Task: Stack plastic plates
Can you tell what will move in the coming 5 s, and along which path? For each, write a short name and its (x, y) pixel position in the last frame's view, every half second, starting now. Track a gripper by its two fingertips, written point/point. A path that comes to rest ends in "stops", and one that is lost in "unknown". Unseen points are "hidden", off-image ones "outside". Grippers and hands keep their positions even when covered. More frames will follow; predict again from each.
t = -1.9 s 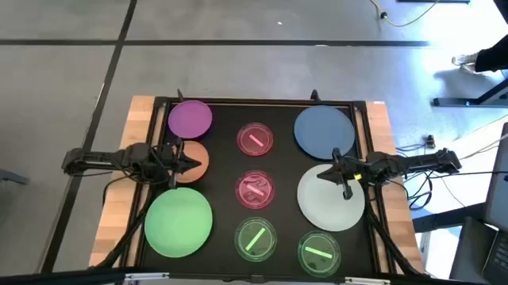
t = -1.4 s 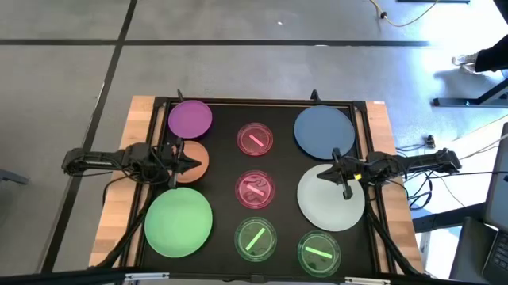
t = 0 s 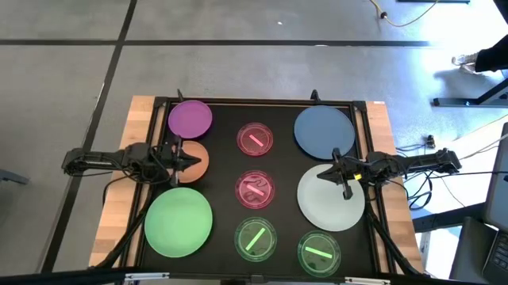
blue plate: (324, 132) (324, 132) (324, 132) (324, 132) (324, 132) (324, 132) (324, 132) (324, 132) (324, 132) (323, 128) (310, 127)
left gripper: (202, 159)/(202, 161) (192, 148)/(192, 150) (199, 139)/(199, 141) (226, 134)/(226, 136) (254, 133)/(254, 136) (278, 134)/(277, 137) (291, 140)/(290, 147) (301, 141)/(299, 150) (304, 139)/(302, 144) (303, 139)/(302, 142) (295, 140)/(294, 144)
right gripper: (317, 175)/(317, 177) (316, 174)/(316, 176) (317, 155)/(317, 157) (321, 146)/(320, 147) (322, 143)/(322, 144) (328, 137)/(328, 139) (339, 128)/(338, 130) stops

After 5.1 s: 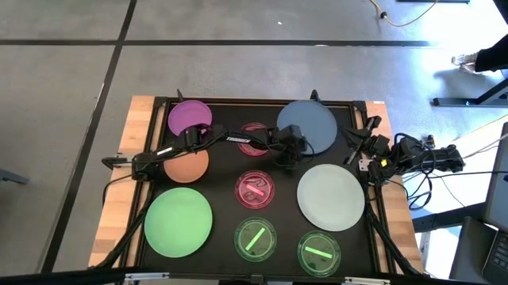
blue plate: (307, 127) (306, 126) (308, 130) (316, 145) (324, 172) (330, 193) stops
left gripper: (293, 141)/(292, 144) (293, 141)/(293, 144) (296, 147)/(295, 150) (300, 160)/(299, 163) (303, 182)/(302, 186) (305, 194)/(304, 197) (307, 193)/(305, 199) (296, 188)/(292, 196) (264, 175)/(258, 184) (235, 175)/(230, 182) (217, 188)/(213, 189)
right gripper: (341, 125)/(341, 127) (340, 126)/(339, 127) (340, 126)/(339, 127) (339, 126)/(339, 128) (338, 128)/(338, 130) (336, 132)/(335, 134) stops

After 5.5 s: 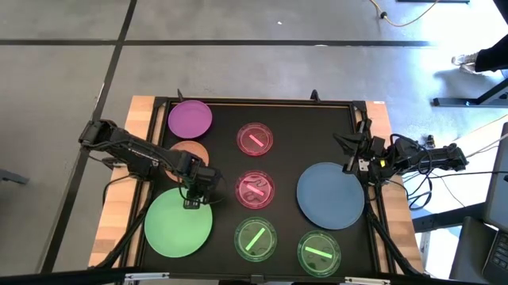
large light green plate: (178, 222) (185, 225) (191, 228) (204, 227) (239, 217) (274, 206) (307, 198) (326, 198) (327, 193) (327, 193) (332, 195)
left gripper: (199, 200)/(195, 196) (201, 201)/(197, 198) (202, 201)/(199, 200) (209, 200)/(206, 199) (237, 188)/(234, 188) (264, 176)/(263, 178) (291, 168)/(290, 170) (311, 169)/(309, 171) (312, 165)/(311, 167) stops

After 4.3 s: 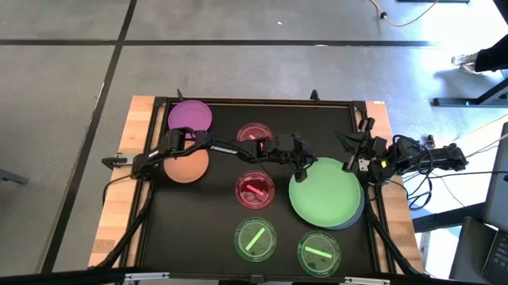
purple plate: (190, 119) (190, 119) (190, 119) (190, 119) (190, 119) (190, 119) (190, 119) (193, 118) (199, 117) (204, 117) (231, 135)
left gripper: (314, 162)/(310, 166) (314, 162)/(309, 168) (301, 163)/(296, 169) (262, 161)/(257, 165) (221, 149)/(215, 154) (205, 135)/(202, 142) (201, 129)/(199, 135) (202, 128)/(202, 133) (206, 128)/(206, 132) (210, 128)/(210, 132) (230, 145)/(229, 148)
right gripper: (336, 131)/(335, 133) (336, 131)/(335, 133) (335, 132)/(334, 133) (330, 134)/(329, 136) (312, 143)/(311, 145) (288, 153)/(288, 157) (282, 153)/(282, 158) (285, 150)/(282, 156) (288, 147)/(284, 154) (291, 145)/(285, 152) (295, 159)/(290, 165)

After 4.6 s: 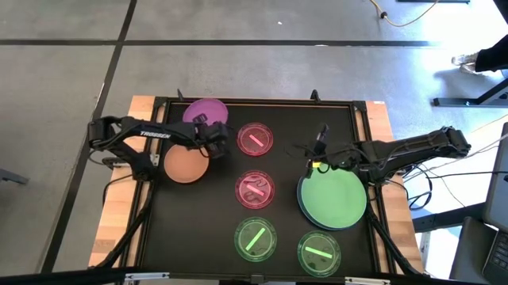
purple plate: (206, 116) (238, 139) (270, 162) (297, 179) (316, 187) (327, 193) stops
left gripper: (211, 128)/(210, 131) (235, 150)/(234, 152) (259, 171)/(258, 173) (280, 186)/(279, 189) (297, 192)/(296, 195) (306, 195)/(304, 200) (291, 197)/(287, 205) (257, 195)/(252, 202) (220, 179)/(216, 186) (201, 169)/(199, 176) (198, 170)/(198, 173)
right gripper: (292, 144)/(285, 151) (296, 163)/(291, 168) (299, 181)/(298, 185) (301, 190)/(301, 193) (300, 185)/(300, 188) (299, 182)/(299, 184) (298, 182)/(298, 184) (299, 181)/(299, 183) (299, 178)/(299, 180) stops

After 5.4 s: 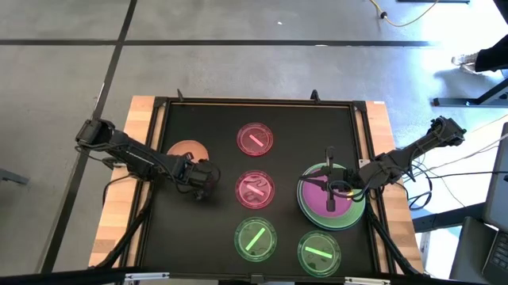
orange plate: (187, 161) (218, 165) (250, 170) (277, 178) (308, 185) (325, 184) (326, 188) (327, 194) stops
left gripper: (198, 170)/(197, 173) (217, 175)/(216, 178) (237, 180)/(236, 183) (261, 187)/(260, 189) (289, 191)/(288, 194) (307, 191)/(306, 194) (307, 192)/(306, 196) (306, 192)/(304, 200) (280, 180)/(277, 188) (254, 167)/(250, 175) (251, 154)/(248, 162)

